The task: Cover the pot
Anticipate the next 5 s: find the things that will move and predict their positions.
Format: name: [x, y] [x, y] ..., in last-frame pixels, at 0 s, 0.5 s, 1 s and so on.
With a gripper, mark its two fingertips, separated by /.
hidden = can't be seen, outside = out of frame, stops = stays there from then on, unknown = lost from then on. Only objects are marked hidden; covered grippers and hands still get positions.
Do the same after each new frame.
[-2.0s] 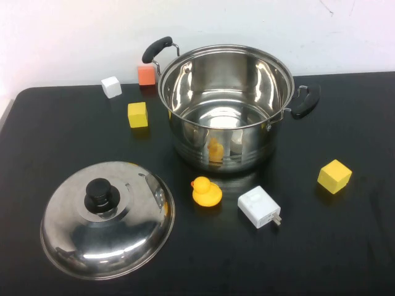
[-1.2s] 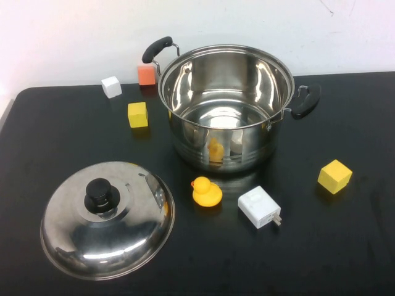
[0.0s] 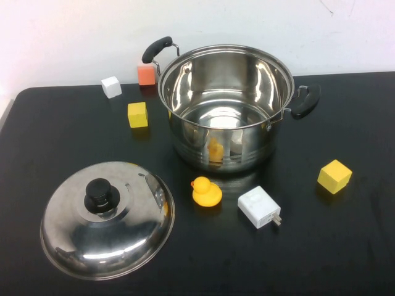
steel pot lid with black knob: [107, 220] [107, 220] [107, 220] [107, 220] [107, 220] [107, 220] [107, 220] [107, 220] [108, 220] [97, 185] [106, 117]
robot's left gripper: outside outside outside outside outside outside [64, 148]/[91, 154] [92, 169]/[130, 179] [105, 176]/[125, 181] [88, 159]/[110, 165] [110, 29]/[136, 35]

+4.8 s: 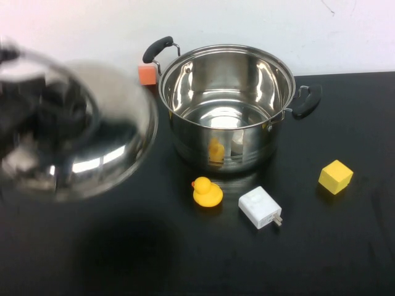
steel pot lid with black knob: [78, 130] [148, 97] [217, 63] [225, 81] [225, 85] [225, 84] [228, 79] [241, 69] [241, 71] [226, 78] [226, 83]
robot's left gripper: [65, 77]/[92, 80] [194, 2]/[218, 9] [229, 14]/[251, 20] [233, 34]/[254, 36] [235, 42]/[256, 44] [237, 41]/[258, 43] [240, 32]/[261, 36] [254, 23]/[275, 27] [254, 14]/[276, 21] [239, 26]/[260, 30] [238, 40]/[259, 45]

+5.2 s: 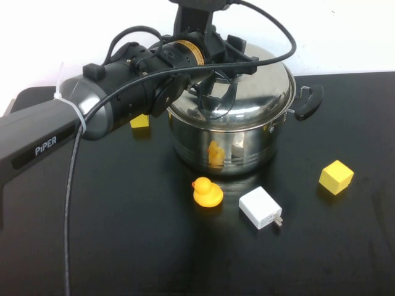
robot's left gripper: [237, 43]/[257, 47] [231, 43]/[255, 48] outside/[241, 0] outside outside [9, 154]/[9, 155] [68, 226]/[68, 226] [64, 227]/[65, 227] outside outside outside

